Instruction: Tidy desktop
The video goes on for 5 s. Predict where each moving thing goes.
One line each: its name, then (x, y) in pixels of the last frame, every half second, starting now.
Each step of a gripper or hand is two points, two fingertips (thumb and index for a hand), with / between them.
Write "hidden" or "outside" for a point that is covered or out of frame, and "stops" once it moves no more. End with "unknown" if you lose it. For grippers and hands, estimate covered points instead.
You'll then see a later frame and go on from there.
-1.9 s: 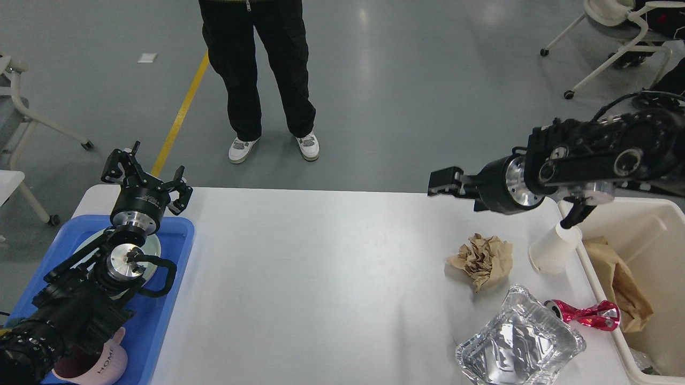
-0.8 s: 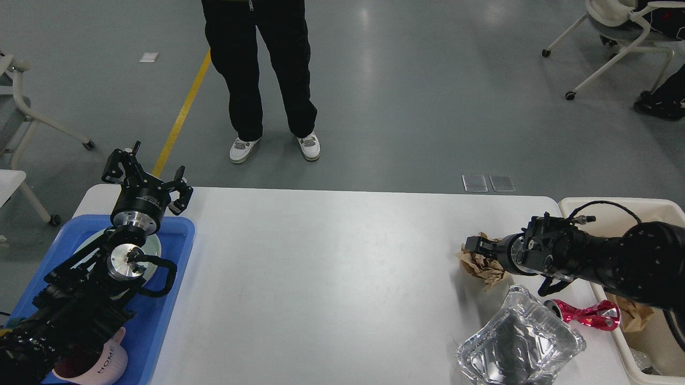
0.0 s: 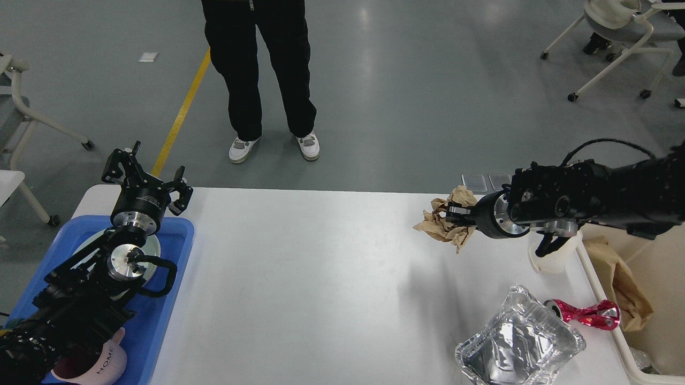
crumpled brown paper: (448, 218) (484, 202) (546, 238) (594, 267) (612, 274) hidden hidden hidden hidden hidden hidden
aluminium foil tray: (519, 342) (519, 342) (519, 342) (519, 342) (519, 342) (519, 342) (519, 342) (519, 342) (522, 344) (524, 349) (500, 300)
robot's right gripper: (454, 219)/(454, 219) (475, 215)/(475, 215) (646, 227)/(646, 227) (589, 263)/(632, 281) (614, 247)/(660, 266) (512, 123)/(551, 145) (459, 239)/(504, 252) (558, 337)/(606, 366) (559, 375)/(559, 375) (555, 372)/(555, 372) (525, 289)/(525, 289)

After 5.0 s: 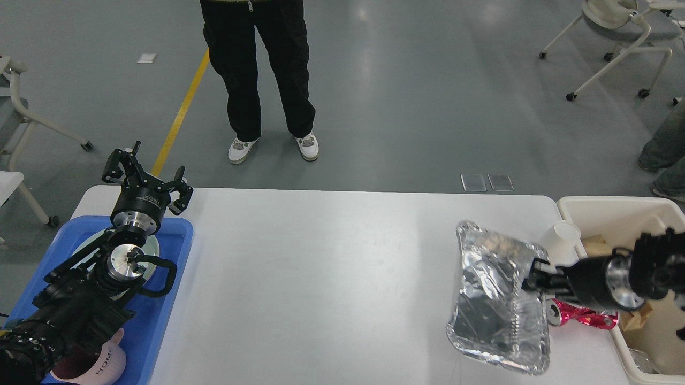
aluminium foil tray: (500, 298) (457, 232) (615, 223) (639, 258) (632, 300) stops
white paper cup: (554, 248) (554, 248) (554, 248) (554, 248) (554, 248) (554, 248) (554, 248) (554, 248) (553, 250) (554, 255) (540, 262)
robot's right gripper: (522, 283)/(522, 283) (479, 207)/(479, 207) (680, 189)/(680, 189) (680, 234)/outside (607, 148)/(647, 175) (421, 214)/(461, 239) (541, 200)/(579, 220) (556, 216)/(595, 236) (553, 220)/(592, 239) (549, 225)/(569, 236) (560, 227)/(560, 227)

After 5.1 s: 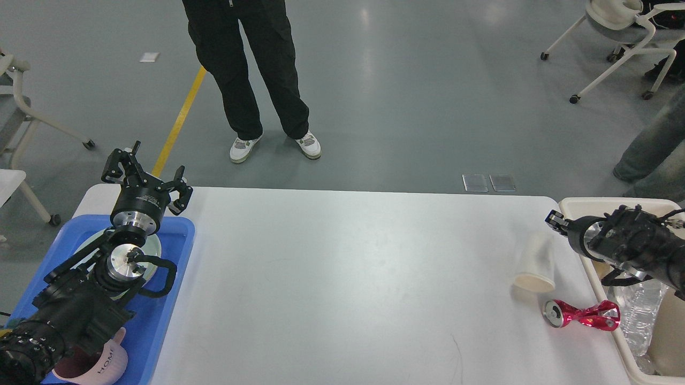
white paper cup: (536, 263) (521, 272) (517, 271) (522, 273) (515, 270) (519, 274) (513, 275) (488, 188) (481, 158) (636, 176) (644, 243)
robot's right gripper: (561, 227)/(561, 227) (544, 214)/(580, 236) (446, 180)/(482, 208) (494, 207)/(537, 221) (531, 251)/(569, 271) (507, 261)/(535, 279) (512, 271)/(512, 271) (499, 201)/(499, 201) (478, 168)/(478, 168) (644, 189)/(676, 202) (663, 220)/outside

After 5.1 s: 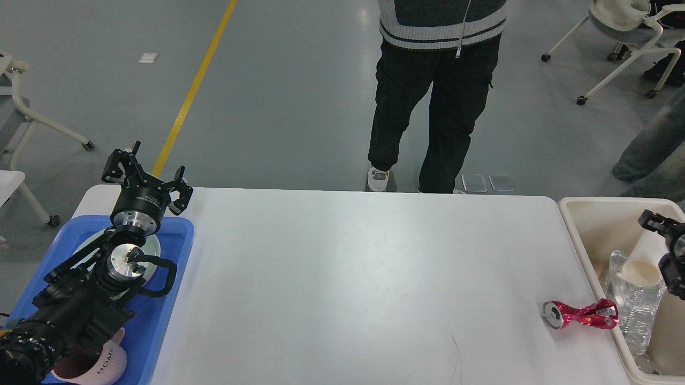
white paper cup: (646, 259) (634, 323) stops
crushed red can: (581, 314) (581, 314) (581, 314) (581, 314) (581, 314) (580, 314) (571, 302) (547, 268) (496, 203) (534, 237) (585, 282)
human hand: outside (422, 17)/(418, 29) (472, 65)/(470, 69) (524, 76)/(524, 82) (541, 69)/(540, 76) (570, 68)/(570, 75) (594, 73)/(595, 79) outside outside outside outside
robot's right gripper: (656, 216)/outside (611, 161)/(654, 182) (452, 167)/(491, 190) (517, 220)/(562, 232) (570, 291)/(614, 321) (574, 285)/(599, 325) (566, 308)/(566, 308) (563, 293)/(563, 293) (490, 198)/(490, 198) (530, 194)/(530, 194) (666, 230)/outside

